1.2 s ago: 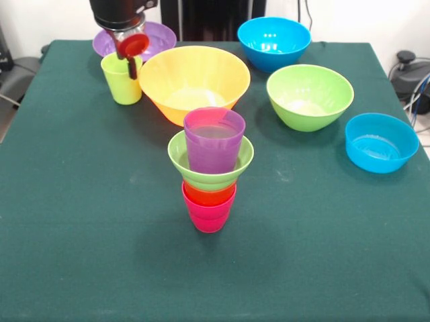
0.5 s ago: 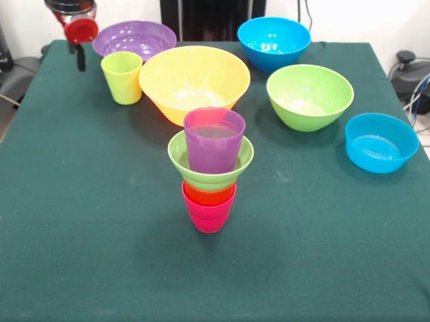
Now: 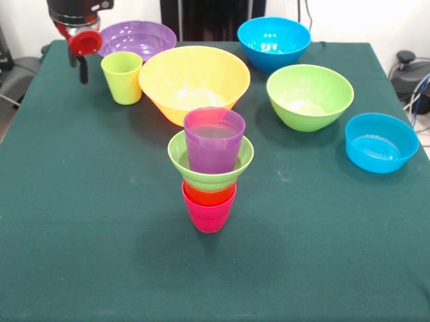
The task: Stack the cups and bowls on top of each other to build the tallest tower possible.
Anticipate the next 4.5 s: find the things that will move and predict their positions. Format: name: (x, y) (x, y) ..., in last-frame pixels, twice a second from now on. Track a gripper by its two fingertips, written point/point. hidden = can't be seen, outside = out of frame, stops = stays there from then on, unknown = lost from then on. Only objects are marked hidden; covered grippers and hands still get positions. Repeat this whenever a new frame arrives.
lime green cup: (122, 78) (122, 78) (122, 78) (124, 77) (130, 75) stops
large yellow bowl: (194, 86) (194, 86) (194, 86) (194, 86) (198, 86) (201, 87) stops
gripper: (79, 78)/(72, 66) (90, 84)/(81, 71) (91, 83)/(82, 71) (103, 80)/(95, 68) (114, 77)/(107, 65) (118, 78)/(111, 66) (119, 79)/(111, 66) (119, 78)/(111, 66) stops

